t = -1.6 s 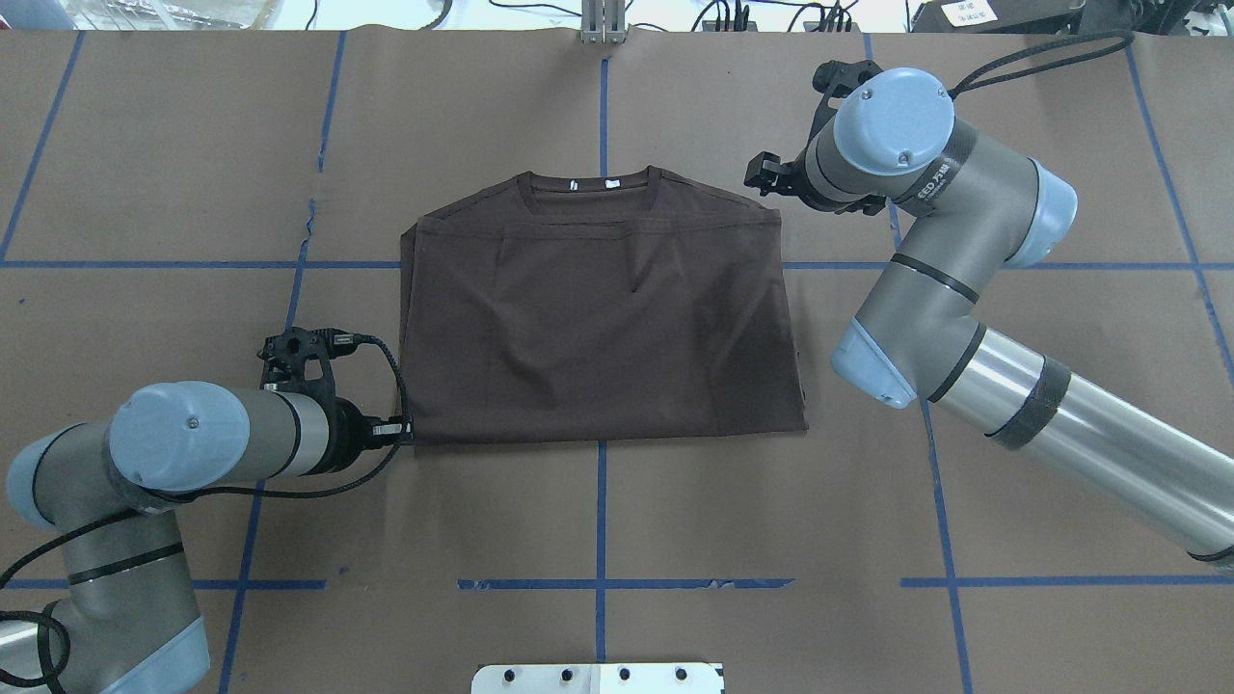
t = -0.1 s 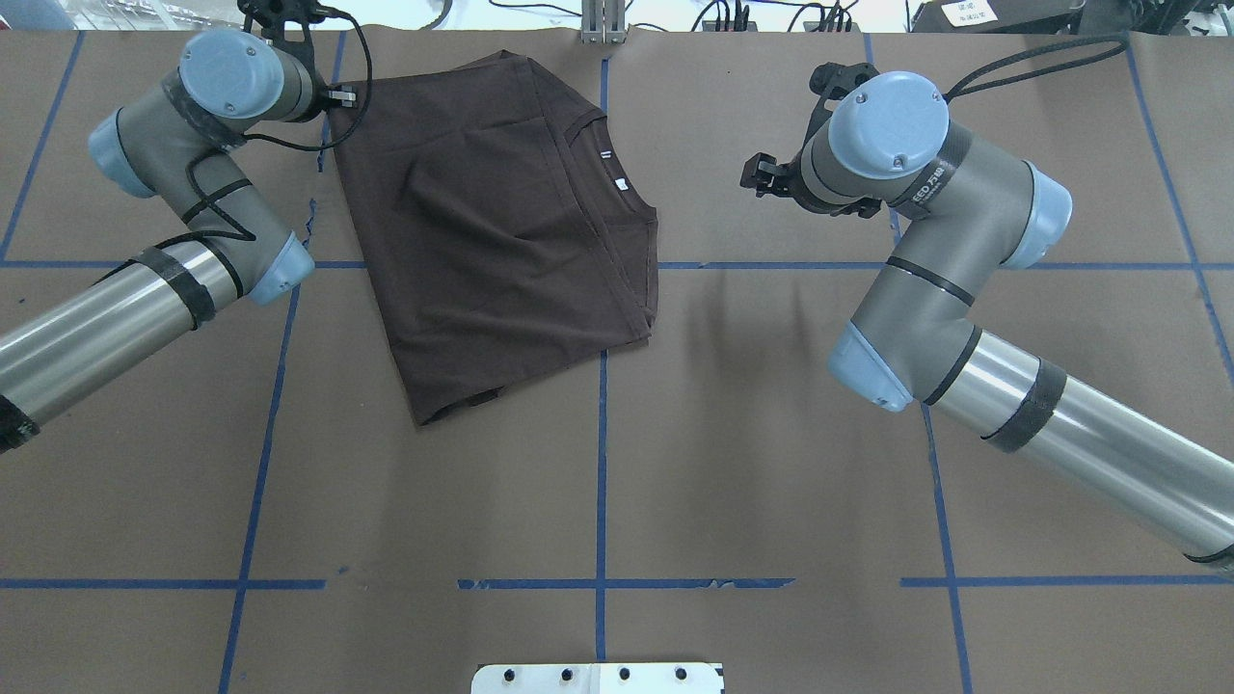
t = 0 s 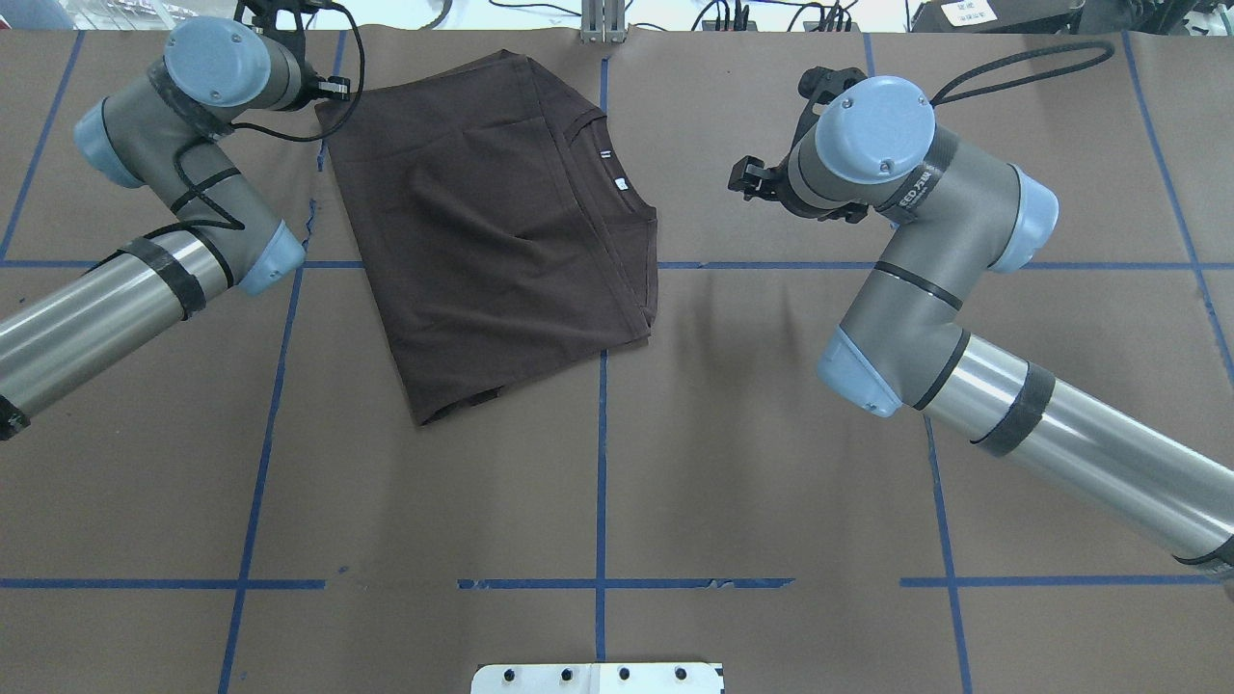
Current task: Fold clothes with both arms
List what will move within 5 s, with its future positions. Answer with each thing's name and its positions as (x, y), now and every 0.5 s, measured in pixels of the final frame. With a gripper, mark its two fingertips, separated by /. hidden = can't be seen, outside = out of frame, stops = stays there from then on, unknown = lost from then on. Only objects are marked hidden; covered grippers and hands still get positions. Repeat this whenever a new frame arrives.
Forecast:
dark brown T-shirt: (492, 229) (492, 229) (492, 229) (492, 229) (492, 229) (492, 229) (492, 229) (492, 229) (507, 247) (572, 300) (616, 346)
robot's left gripper: (310, 87)/(326, 90) (275, 82)/(339, 95) (285, 90)/(349, 104) (288, 102)/(352, 115) (286, 105)/(349, 118) (285, 105)/(349, 119) (285, 105)/(349, 119) (285, 105)/(349, 119) (287, 104)/(350, 118) (300, 113)/(362, 126) (318, 123)/(380, 135)
robot's right gripper: (749, 194)/(816, 213) (674, 207)/(736, 229) (628, 226)/(676, 241) (622, 238)/(666, 250) (628, 244)/(667, 254) (638, 248)/(657, 253) (643, 252)/(655, 255) (649, 252)/(649, 252) (648, 269)/(648, 269) (717, 373)/(718, 373) (758, 444)/(767, 445)

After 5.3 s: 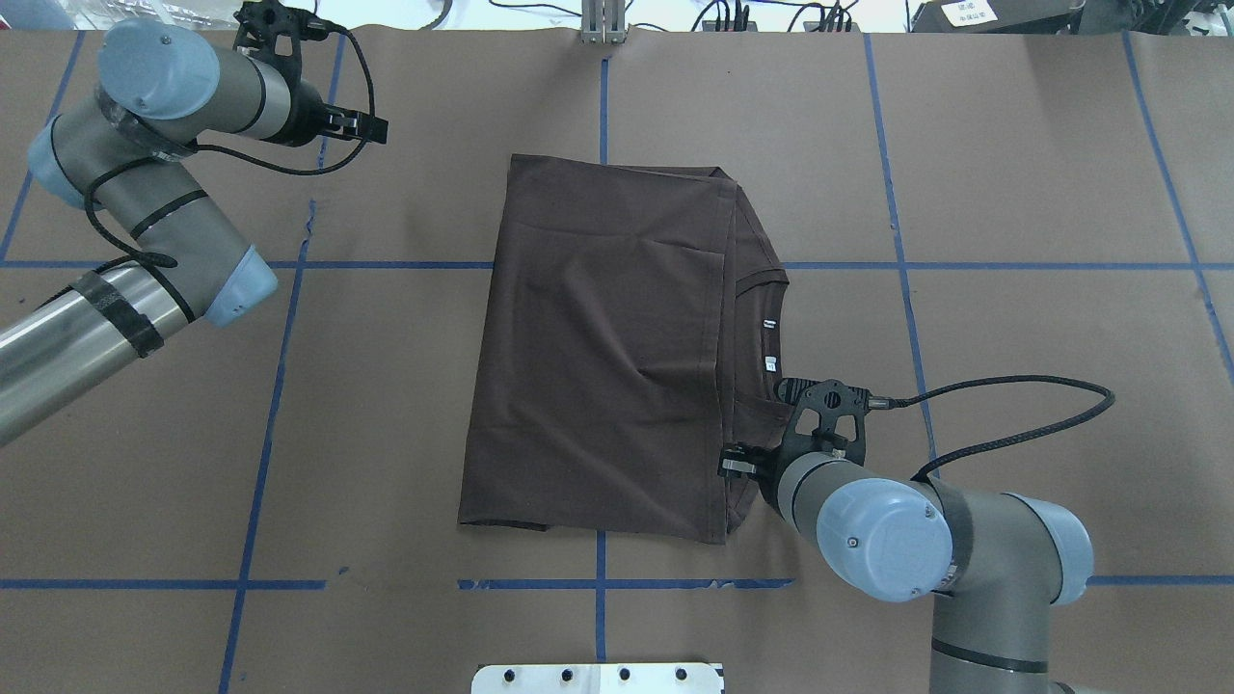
robot's left gripper: (322, 126)/(384, 137) (328, 180)/(390, 190) (364, 331)/(424, 325) (434, 470)/(470, 453) (450, 511)/(485, 492) (457, 513)/(491, 494) (462, 513)/(491, 498) (466, 515)/(497, 498) (467, 516)/(498, 499) (474, 512)/(496, 501) (486, 505)/(487, 504)
robot's right gripper: (743, 451)/(777, 456) (738, 450)/(814, 461) (734, 446)/(813, 462) (729, 441)/(806, 461) stops

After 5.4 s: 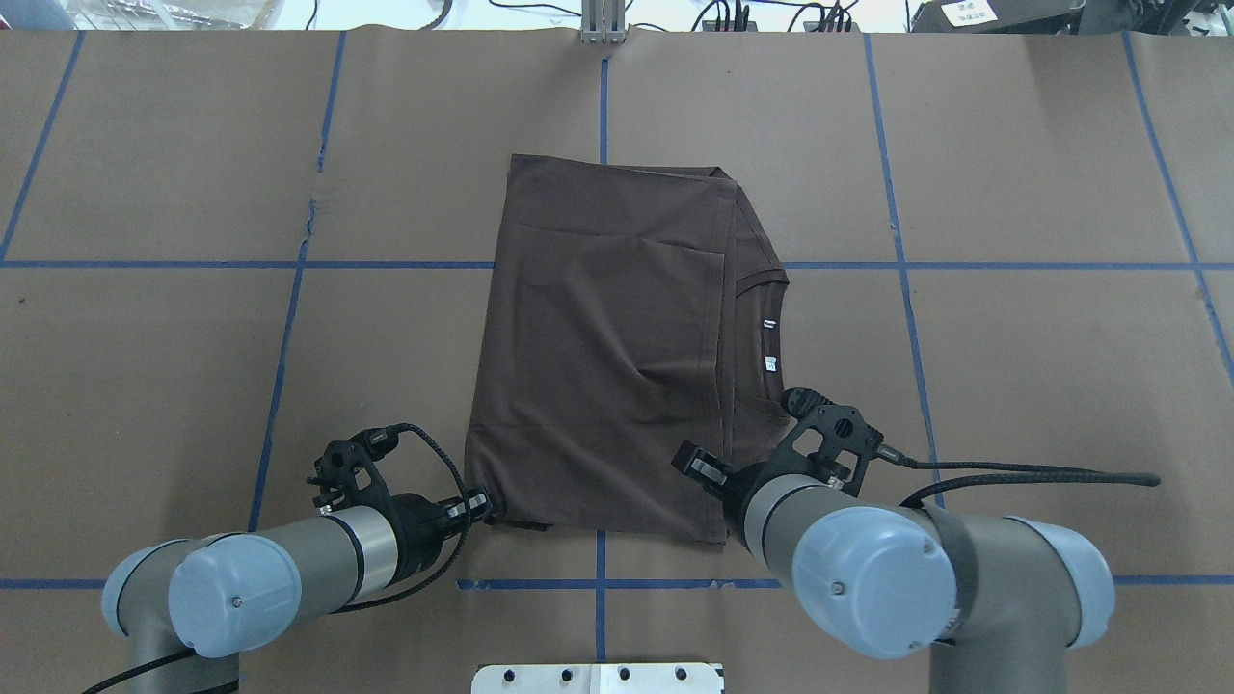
dark brown T-shirt: (617, 349) (618, 349) (620, 349) (621, 349) (623, 350) (625, 352) (626, 359) (622, 380) (612, 428) (607, 425) (609, 404)
robot's left gripper: (493, 503)/(495, 502) (502, 502)/(503, 501) (502, 500)/(503, 500) (501, 500)/(503, 499) (501, 500)/(503, 499) (500, 500)/(501, 499) (499, 500)/(501, 499) (502, 506)/(504, 505) (460, 535)/(463, 534) (471, 489)/(474, 488) (475, 377)/(477, 376)
robot's right gripper: (696, 459)/(758, 495) (693, 486)/(747, 517) (704, 496)/(755, 523) (707, 499)/(757, 525) (708, 503)/(756, 528) (714, 508)/(744, 524) (722, 510)/(726, 512) (712, 496)/(716, 498) (753, 517)/(757, 519) (742, 491)/(745, 493) (711, 401)/(714, 403)

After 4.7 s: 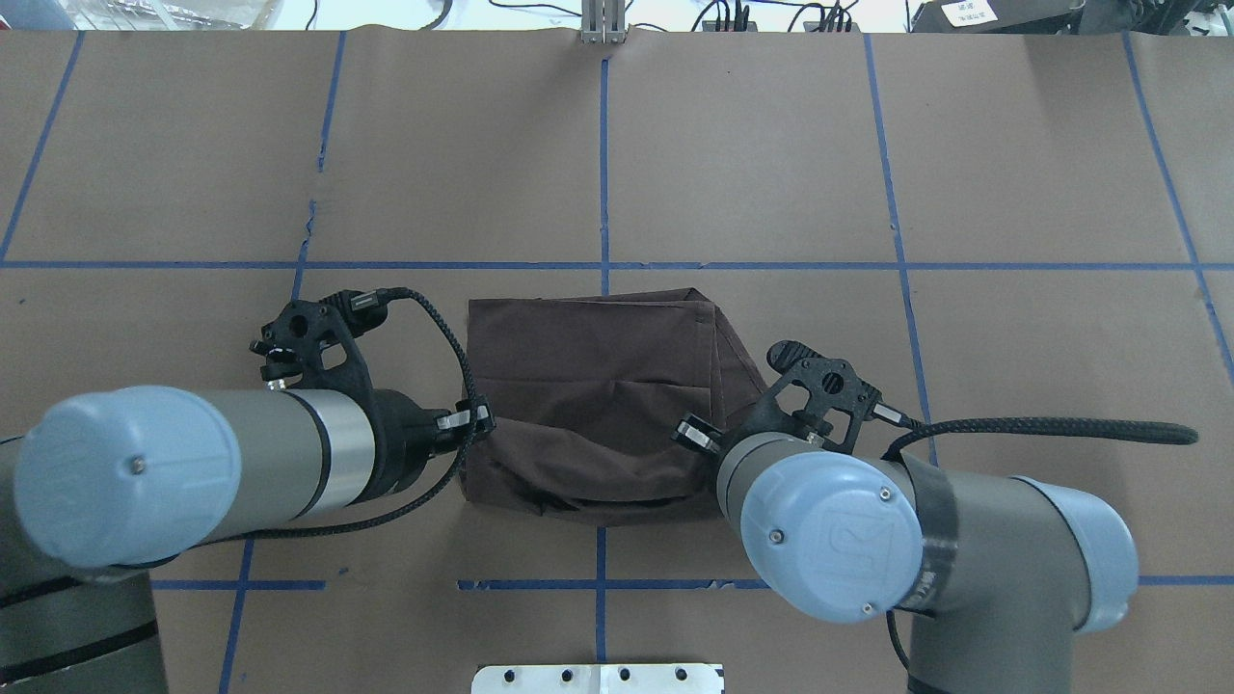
robot's left gripper: (476, 428)/(478, 427) (475, 349)/(477, 349) (478, 309)/(480, 308) (478, 306)/(480, 306) (473, 309)/(482, 306) (440, 296)/(498, 289) (427, 294)/(496, 288) (427, 295)/(496, 289) (427, 297)/(496, 290) (446, 327)/(515, 323) (471, 354)/(540, 353)
robot's right gripper: (724, 448)/(728, 450) (704, 371)/(708, 373) (689, 341)/(692, 343) (684, 322)/(686, 324) (688, 318)/(695, 321) (651, 305)/(708, 329) (623, 351)/(693, 369) (637, 341)/(706, 350) (672, 241)/(737, 254) (685, 171)/(754, 188) (691, 174)/(762, 190)

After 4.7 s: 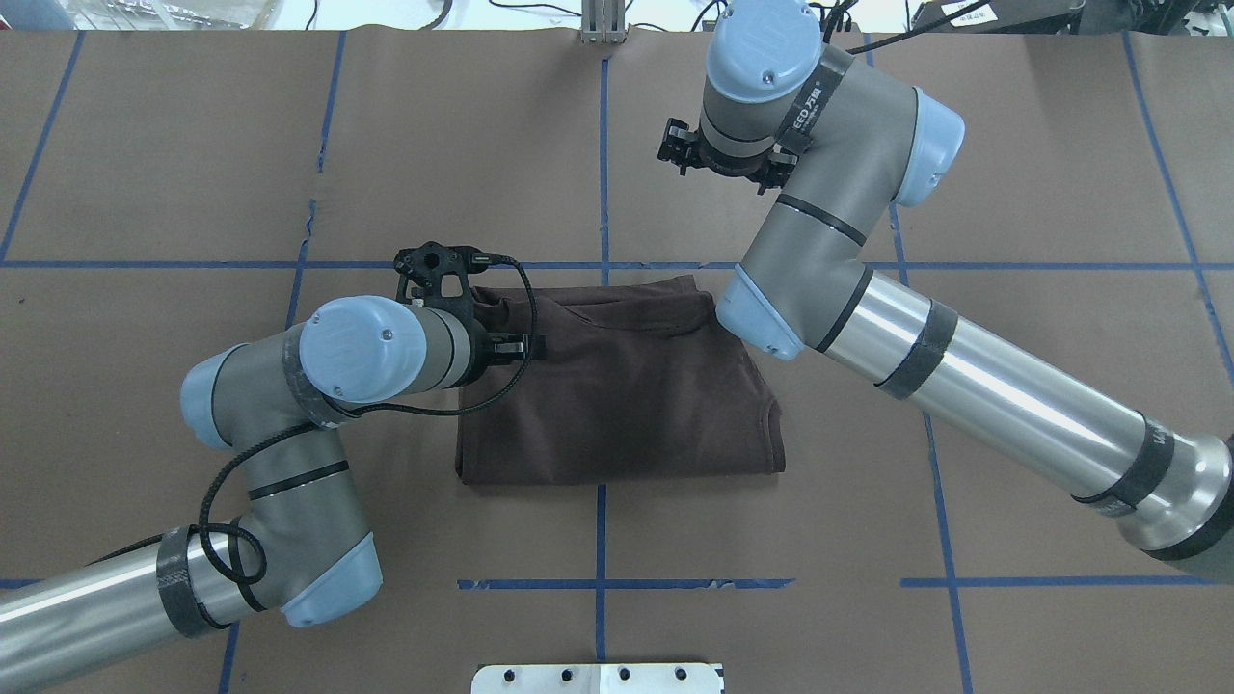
robot's left gripper: (460, 348)/(529, 346) (465, 343)/(533, 341) (417, 286)/(484, 283) (381, 226)/(449, 229) (430, 273)/(498, 274) (430, 304)/(498, 306) (376, 284)/(443, 292) (350, 257)/(419, 270) (338, 259)/(412, 273) (175, 265)/(260, 291) outside
robot's right gripper: (687, 170)/(758, 187) (692, 174)/(763, 191) (692, 176)/(763, 193) (692, 177)/(763, 193) (693, 178)/(764, 194) (694, 179)/(765, 195) (697, 180)/(768, 197) (711, 190)/(783, 204) (775, 200)/(850, 206) (1003, 230)/(1083, 219) outside

